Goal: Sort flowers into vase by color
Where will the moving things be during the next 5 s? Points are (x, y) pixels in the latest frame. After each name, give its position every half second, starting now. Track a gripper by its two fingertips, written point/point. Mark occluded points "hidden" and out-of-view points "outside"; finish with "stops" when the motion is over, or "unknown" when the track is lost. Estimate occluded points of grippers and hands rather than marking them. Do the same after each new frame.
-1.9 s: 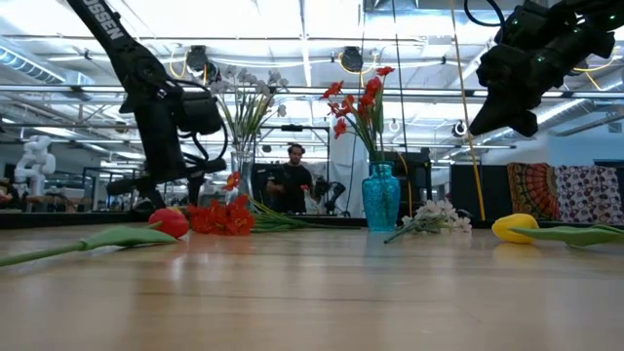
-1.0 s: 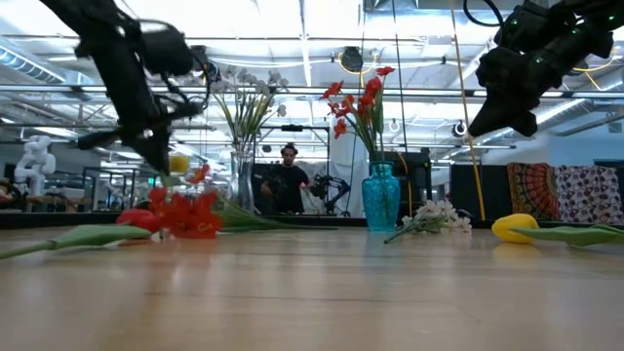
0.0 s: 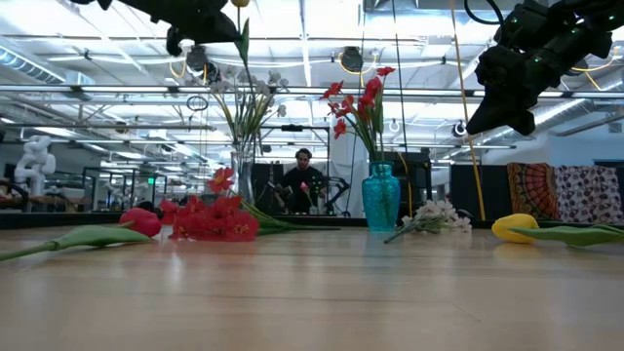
yellow tulip: (245, 49) (232, 51) (244, 100) (251, 110) (259, 119) (263, 127) stops
yellow tulip: (558, 233) (558, 233) (558, 233) (558, 233) (558, 233) (558, 233) (558, 233) (558, 233) (558, 233) (558, 233) (516, 182)
robot's left gripper: (240, 37)/(240, 36) (227, 35)/(227, 35) (240, 81)/(241, 81) (240, 105)/(243, 104) (222, 93)/(231, 89) (184, 117)/(192, 114) (172, 128)/(176, 126) (148, 156)/(151, 152) (141, 157)/(143, 152) (146, 154)/(149, 148) (207, 100)/(209, 89)
robot's right gripper: (466, 131)/(468, 134) (467, 132)/(468, 134) (467, 132)/(468, 134) (467, 131)/(468, 134) (466, 129)/(466, 130) (449, 117)/(449, 117) (425, 110)/(425, 110) (473, 119)/(473, 119) (564, 154)/(576, 153) outside (567, 212)/(568, 212)

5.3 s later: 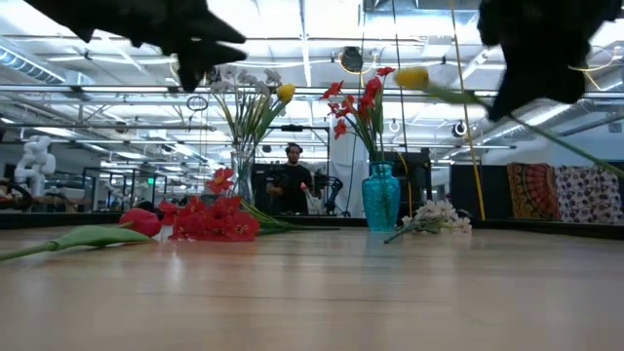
yellow tulip: (489, 109) (435, 64) (423, 70) (415, 68) (400, 76) (401, 74) (402, 74) (403, 74) (388, 71) (308, 58) (257, 59)
robot's left gripper: (245, 56)/(244, 41) (324, 31)/(326, 16) outside outside outside outside outside outside (380, 3)/(380, 2) (299, 36)/(299, 35) (255, 46)/(255, 46)
robot's right gripper: (492, 122)/(492, 122) (405, 10)/(405, 10) (393, 8)/(393, 8) outside (379, 6)/(379, 6) (377, 4)/(377, 4) (377, 6)/(377, 6) (378, 6)/(378, 8) (393, 33)/(393, 42) (424, 69)/(426, 77) (422, 70)/(425, 78)

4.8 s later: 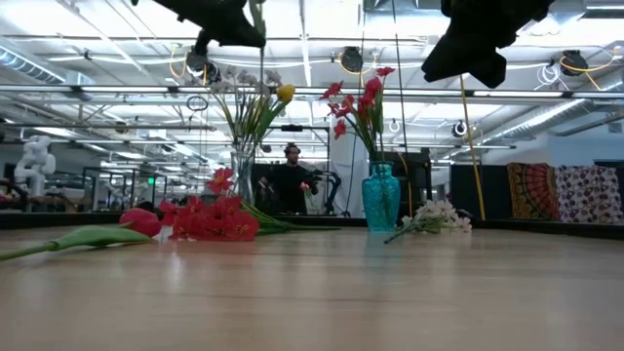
yellow tulip: (260, 51) (251, 72) (244, 94) (245, 112) (244, 121) (243, 121) (242, 119) stops
robot's left gripper: (264, 43)/(264, 43) (250, 52)/(250, 52) (246, 83)/(246, 83) (248, 106)/(250, 105) (247, 109)/(254, 105) (236, 91)/(243, 87) (213, 95)/(221, 90) (206, 110)/(217, 102) (181, 116)/(195, 107) (101, 154)/(118, 146) (75, 228)/(94, 224)
robot's right gripper: (423, 71)/(425, 79) (418, 73)/(422, 80) (416, 73)/(420, 80) (412, 74)/(417, 80) (409, 70)/(414, 77) (409, 70)/(414, 77) (409, 70)/(414, 77) (413, 75)/(417, 80) (419, 83)/(424, 90) (436, 119)/(436, 120) (445, 121)/(445, 121)

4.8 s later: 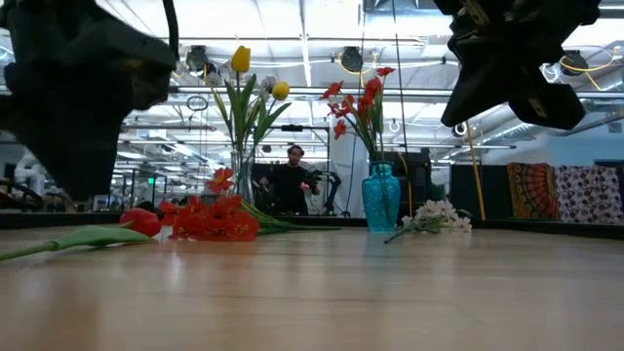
red tulip: (90, 236) (88, 237) (175, 126) (305, 79) (418, 46) (427, 53) (425, 54) (416, 64) (412, 73) (400, 65) (388, 60)
red flower bunch: (235, 215) (235, 215) (248, 216) stops
robot's left gripper: (83, 200)/(100, 194) (71, 248)/(85, 247) (171, 132)/(172, 132) outside outside outside outside outside outside (251, 33)/(252, 24) (193, 41)/(193, 33)
robot's right gripper: (445, 124)/(445, 124) (444, 120)/(444, 120) (481, 124)/(481, 124) (483, 88)/(483, 88) outside outside outside outside outside (384, 17)/(384, 17) (389, 34)/(389, 34)

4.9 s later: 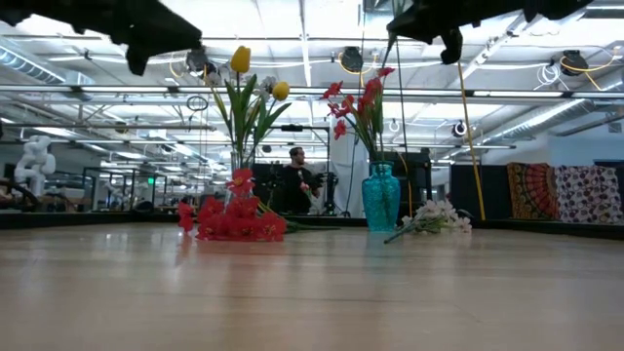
red tulip: (388, 57) (387, 76) (385, 96) (383, 119) (393, 121) stops
robot's left gripper: (201, 41)/(201, 33) (182, 42)/(182, 34) (182, 44)/(182, 37) (182, 44)/(182, 37) (183, 46)/(183, 39) (201, 55)/(202, 48) (231, 54)/(233, 47) (257, 55)/(260, 49) (245, 68)/(248, 63) (234, 89)/(237, 86) (232, 92)/(235, 89)
robot's right gripper: (387, 29)/(387, 29) (396, 50)/(396, 50) (380, 81)/(380, 81) (375, 109)/(378, 110) (384, 83)/(392, 89) (407, 92)/(416, 99) (447, 121)/(447, 122) (467, 134)/(467, 134) (462, 168)/(462, 168) (424, 188)/(430, 190) (402, 213)/(431, 221)

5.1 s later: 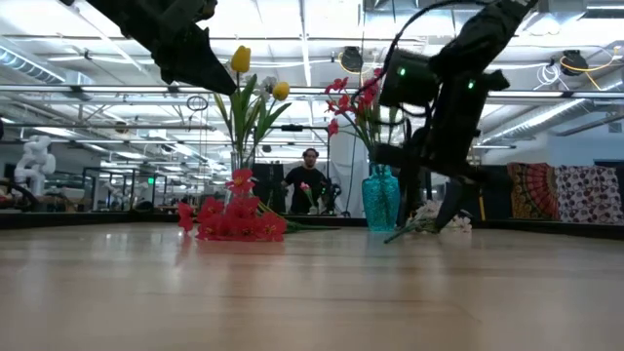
white flower bunch: (431, 220) (434, 222) (460, 181) (421, 37) (384, 14) (348, 28) (334, 37) (333, 41) (289, 34) (250, 31) (237, 31)
robot's left gripper: (233, 92)/(235, 89) (233, 92)/(235, 89) (244, 77)/(247, 73) (266, 33)/(268, 24) outside outside outside outside outside outside outside
robot's right gripper: (403, 223)/(433, 231) (435, 239)/(442, 240) (522, 176)/(522, 176) (452, 51)/(452, 51) outside outside (309, 10)/(309, 10) (309, 9)/(309, 9) (312, 28)/(315, 39) (313, 32)/(317, 47) (318, 49)/(323, 61)

